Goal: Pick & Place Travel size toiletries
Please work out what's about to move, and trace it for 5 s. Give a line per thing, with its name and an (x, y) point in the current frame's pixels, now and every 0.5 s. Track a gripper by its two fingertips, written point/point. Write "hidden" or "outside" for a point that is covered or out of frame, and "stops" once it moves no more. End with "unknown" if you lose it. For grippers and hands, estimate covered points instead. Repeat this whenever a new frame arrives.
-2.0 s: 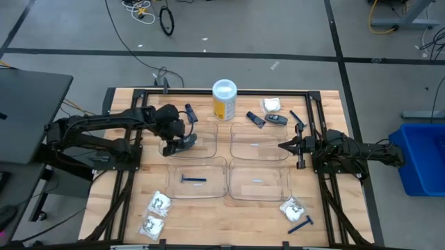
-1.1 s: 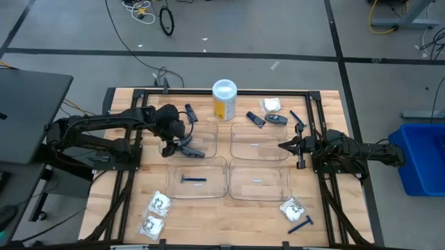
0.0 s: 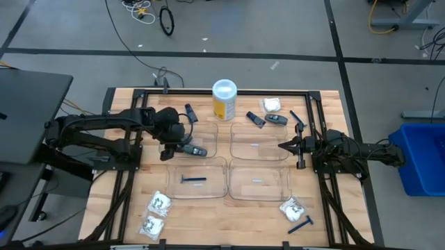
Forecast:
robot's left gripper: (183, 146)/(183, 152) (178, 157)/(177, 160) (170, 170)/(169, 172) (164, 179)/(164, 180) (159, 186)/(159, 187) (150, 195)/(150, 195) (150, 200)/(150, 201) (150, 200)/(150, 201) (145, 202)/(145, 203) (145, 206)/(145, 207) (143, 206)/(145, 211)

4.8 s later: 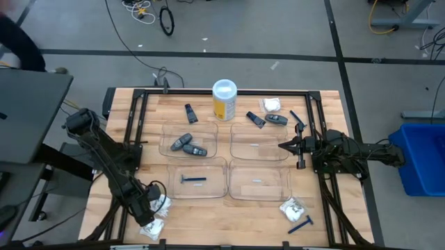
bag of white floss picks: (152, 226) (152, 226) (152, 226) (152, 226) (152, 226) (152, 227) (151, 230) (150, 233) (147, 234) (146, 230) (148, 228)
robot's left gripper: (144, 208)/(145, 210) (143, 205)/(146, 213) (143, 210)/(145, 218) (143, 210)/(146, 218) (144, 213)/(145, 216) (144, 214)/(144, 215) (144, 215)/(144, 215) (143, 218)/(143, 218) (139, 222)/(139, 222) (137, 227)/(137, 227) (139, 227)/(139, 227)

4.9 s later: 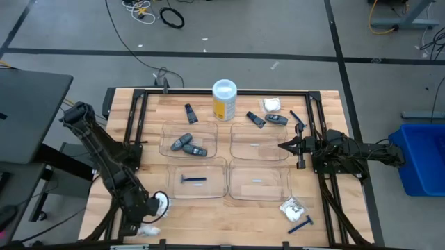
bag of white floss picks: (147, 230) (152, 219) (157, 209) (163, 199) (177, 180) (191, 162) (199, 145) (205, 134) (217, 128) (232, 125) (242, 124)
robot's left gripper: (138, 228)/(138, 228) (143, 222)/(143, 222) (151, 208)/(151, 208) (157, 199)/(157, 199) (170, 184)/(170, 184) (184, 163)/(184, 163) (196, 145)/(196, 145) (203, 133)/(203, 133) (220, 126)/(220, 126) (237, 123)/(237, 123) (245, 124)/(245, 124)

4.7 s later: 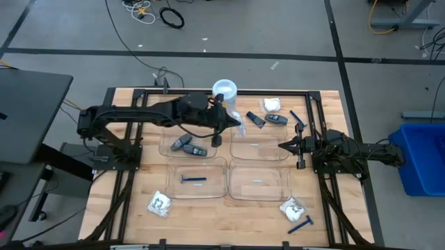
bag of white floss picks: (238, 124) (245, 124) (246, 127) (247, 133) (248, 143) (250, 154) stops
robot's left gripper: (240, 123)/(240, 123) (246, 122)/(246, 122) (247, 126)/(246, 127) (247, 126)/(246, 129) (247, 125)/(246, 130) (242, 123)/(242, 126) (236, 127)/(236, 128) (220, 136)/(220, 136) (201, 135)/(201, 135) (188, 136)/(188, 136) (170, 142)/(170, 142)

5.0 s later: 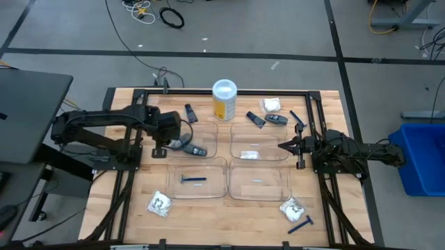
dark gray toiletry bottle: (195, 150) (195, 150) (195, 150) (198, 150) (204, 150) stops
dark gray toiletry bottle: (181, 142) (181, 142) (182, 142) (184, 142) (190, 142) stops
clear plastic container: (188, 140) (188, 140) (189, 140) (192, 140) (199, 140) stops
robot's left gripper: (170, 142)/(170, 142) (152, 140)/(152, 140) (152, 139)/(152, 139) (163, 139)/(163, 139) (171, 140)/(171, 140) (164, 138)/(164, 138) (165, 134)/(165, 134) (168, 120)/(168, 120) (171, 111)/(171, 111) (177, 104)/(179, 104) (172, 101)/(177, 98)

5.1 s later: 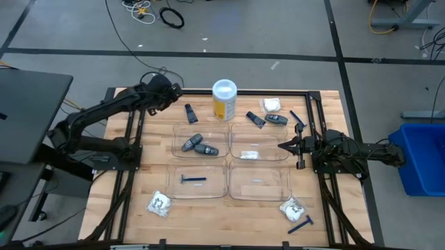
robot's left gripper: (172, 102)/(178, 98) (171, 101)/(179, 97) (169, 104)/(178, 99) (171, 99)/(180, 93) (177, 103)/(188, 97) (181, 105)/(192, 99) (182, 107)/(193, 102) (182, 108)/(192, 103) (182, 109)/(192, 105) stops

